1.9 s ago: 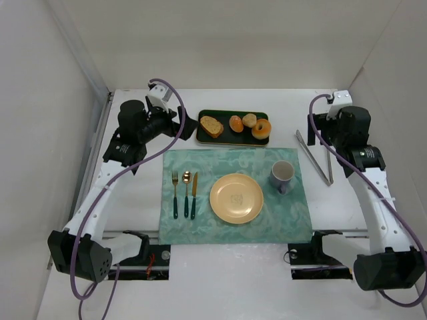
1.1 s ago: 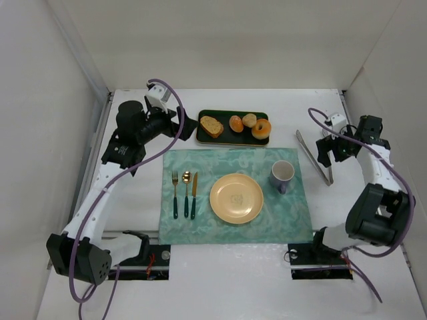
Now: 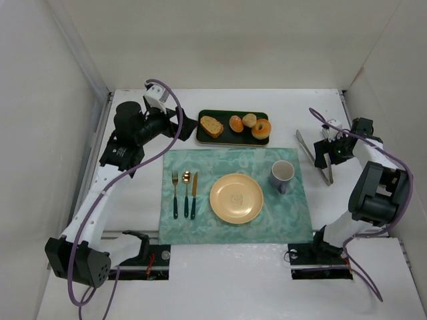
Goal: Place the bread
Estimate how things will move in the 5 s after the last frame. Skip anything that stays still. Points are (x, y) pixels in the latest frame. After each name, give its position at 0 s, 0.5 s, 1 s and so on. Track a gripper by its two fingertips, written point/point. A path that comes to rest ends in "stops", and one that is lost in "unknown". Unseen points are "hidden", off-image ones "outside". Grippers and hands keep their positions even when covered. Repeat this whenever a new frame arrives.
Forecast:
metal tongs: (320, 157) (320, 157) (320, 157) (320, 157) (320, 157) (318, 157) (317, 157) (317, 156) (318, 146) (311, 123) (278, 121)
robot's right gripper: (316, 165)/(333, 158) (315, 167)/(332, 163) (315, 168)/(331, 165) (317, 168)/(333, 165) (315, 168)/(331, 164) (315, 168)/(331, 163) (312, 169)/(328, 164) (315, 168)/(327, 164) (318, 158)/(330, 154) (316, 127)/(328, 123) (275, 129)/(284, 123)

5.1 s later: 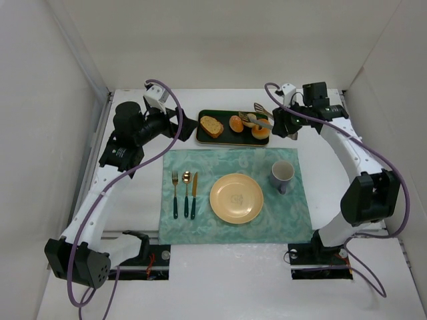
metal tongs: (269, 122) (268, 125) (269, 130) (269, 131) (271, 130) (275, 145) (272, 183) (275, 196) (276, 198) (274, 167) (319, 132)
oblong pale bread: (250, 120) (250, 120) (248, 121) (247, 121) (244, 116) (236, 131) (236, 179) (237, 197) (238, 200) stops
robot's right gripper: (272, 131)/(282, 125) (272, 135)/(281, 128) (272, 139)/(280, 133) (273, 139)/(278, 135) (277, 130)/(283, 126) (284, 154)/(288, 148) (289, 188)/(289, 180) (290, 199)/(289, 190) (291, 202)/(290, 189) (285, 180)/(289, 167) (316, 136)/(327, 130)

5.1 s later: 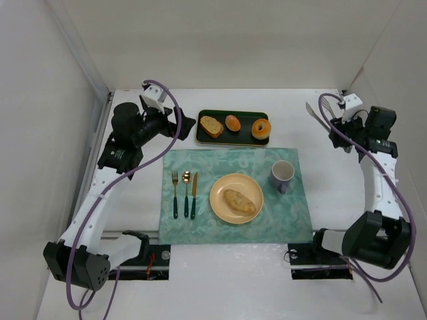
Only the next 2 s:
metal tongs: (330, 124) (333, 142) (330, 148) (325, 152) (325, 153)
robot's left gripper: (173, 110)/(195, 119) (172, 109)/(194, 119) (169, 117)/(191, 122) (168, 121)/(191, 125) (168, 121)/(191, 125)
robot's right gripper: (329, 135)/(341, 130) (332, 151)/(343, 148) (328, 157)/(339, 155) (324, 164)/(336, 162) (322, 164)/(342, 161)

